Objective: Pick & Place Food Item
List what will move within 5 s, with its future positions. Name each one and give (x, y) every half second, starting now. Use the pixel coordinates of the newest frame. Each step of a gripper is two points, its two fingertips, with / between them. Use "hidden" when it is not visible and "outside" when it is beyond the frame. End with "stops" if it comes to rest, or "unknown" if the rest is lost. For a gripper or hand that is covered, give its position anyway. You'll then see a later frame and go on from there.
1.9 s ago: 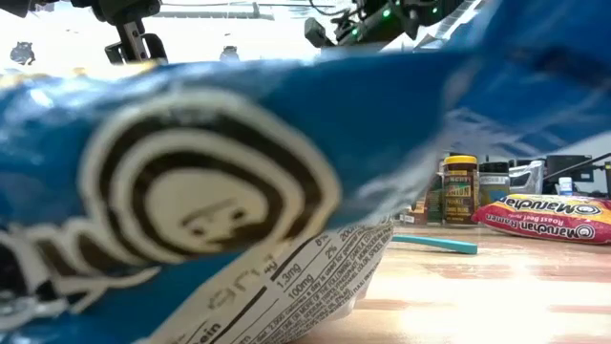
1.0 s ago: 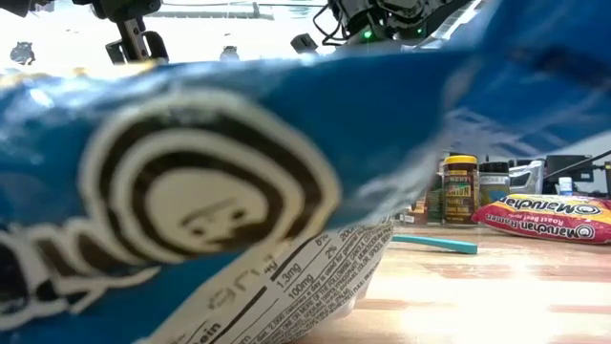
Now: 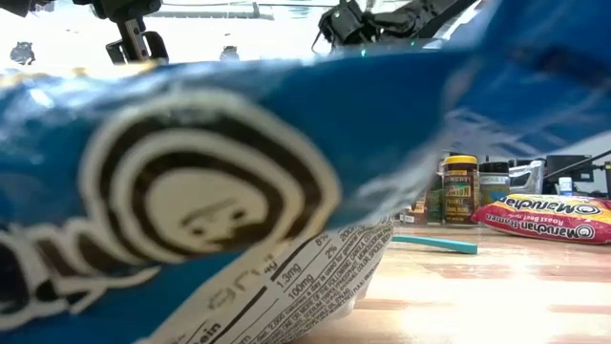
robot's right gripper: (299, 126)/(299, 126) (286, 125)/(286, 125) (293, 127)/(293, 127) (291, 121)/(291, 121) (288, 127)/(288, 127) (289, 140)/(289, 140) (302, 154)/(302, 154) (324, 162)/(324, 162) (342, 164)/(342, 164) (338, 169)/(338, 169) (339, 172)/(351, 174)

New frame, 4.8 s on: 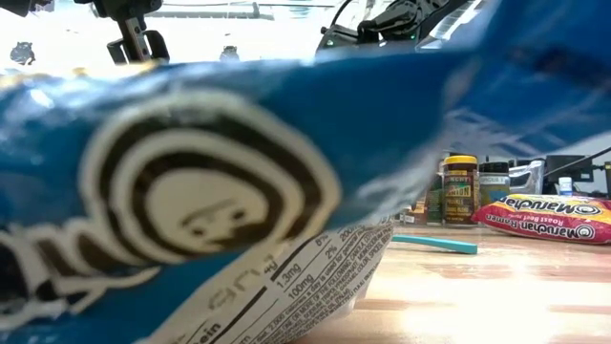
robot's right gripper: (339, 172)/(347, 173) (322, 139)/(333, 142) (309, 121)/(315, 125) (303, 146)/(303, 146) (300, 160)/(300, 160) (288, 150)/(288, 150) (295, 157)/(295, 157) (308, 165)/(308, 165) (311, 165)/(311, 165) (326, 170)/(326, 170) (337, 174)/(337, 174)

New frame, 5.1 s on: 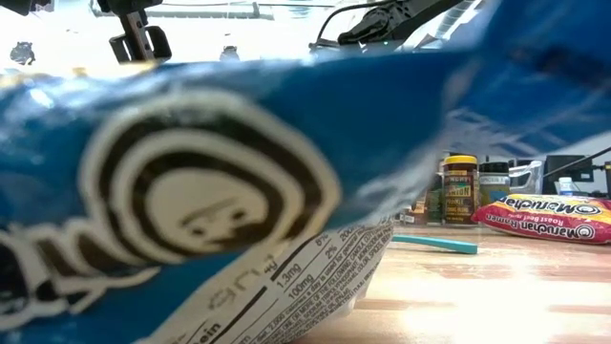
robot's right gripper: (336, 173)/(336, 173) (336, 161)/(336, 161) (336, 123)/(336, 123) (355, 78)/(355, 78) (385, 68)/(385, 68) (428, 64)/(428, 64) (462, 47)/(462, 47) (480, 8)/(480, 8) outside outside (446, 87)/(446, 87)

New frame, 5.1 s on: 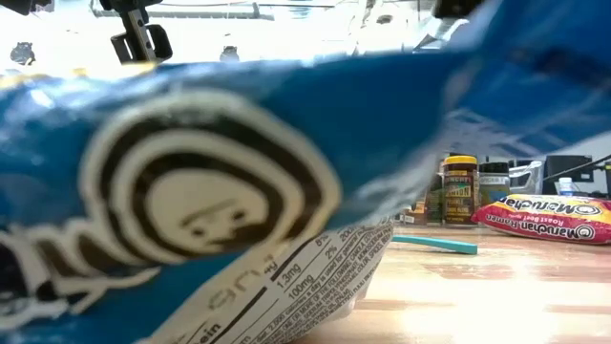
red and yellow ramen packet: (548, 219) (548, 219) (548, 219) (548, 219) (548, 219) (548, 219) (546, 217) (542, 216) (536, 217) (530, 219) (530, 219)
robot's right gripper: (459, 93)/(459, 93) (526, 138)/(526, 138) (520, 141)/(520, 141) (541, 148)/(541, 148) (590, 172)/(590, 172) (574, 172)/(574, 172) (572, 185)/(572, 185) (540, 194)/(540, 194) (524, 179)/(524, 179) (576, 178)/(576, 178) (582, 165)/(582, 165)

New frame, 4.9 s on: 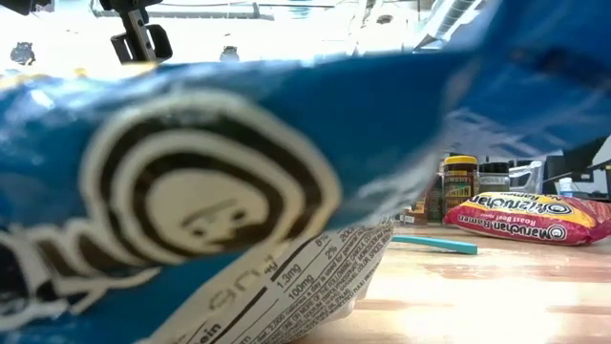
red and yellow ramen packet: (530, 219) (530, 219) (530, 219) (524, 218) (519, 218) stops
robot's right gripper: (575, 165)/(575, 165) (596, 180)/(596, 180) outside (600, 193)/(609, 194) (596, 210)/(609, 214) (541, 193)/(551, 205) (581, 192)/(608, 203) (572, 196)/(602, 206) (573, 190)/(606, 202) (582, 188)/outside (585, 204)/outside

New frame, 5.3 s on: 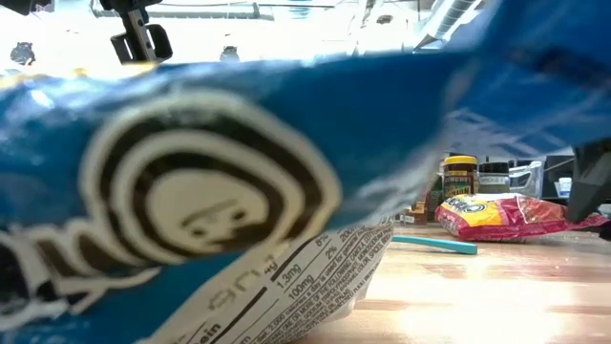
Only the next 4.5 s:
red and yellow ramen packet: (516, 217) (511, 216) (505, 216) (505, 216) (505, 215) (497, 167) (488, 119) (471, 76) (421, 54) (391, 40)
robot's right gripper: (575, 216)/(609, 231) (559, 218)/(589, 233) (549, 212)/(576, 226) (555, 216)/(571, 223) (562, 219)/(563, 219) (548, 168)/(548, 168) (541, 64)/(541, 64) outside outside (362, 3)/(362, 3)

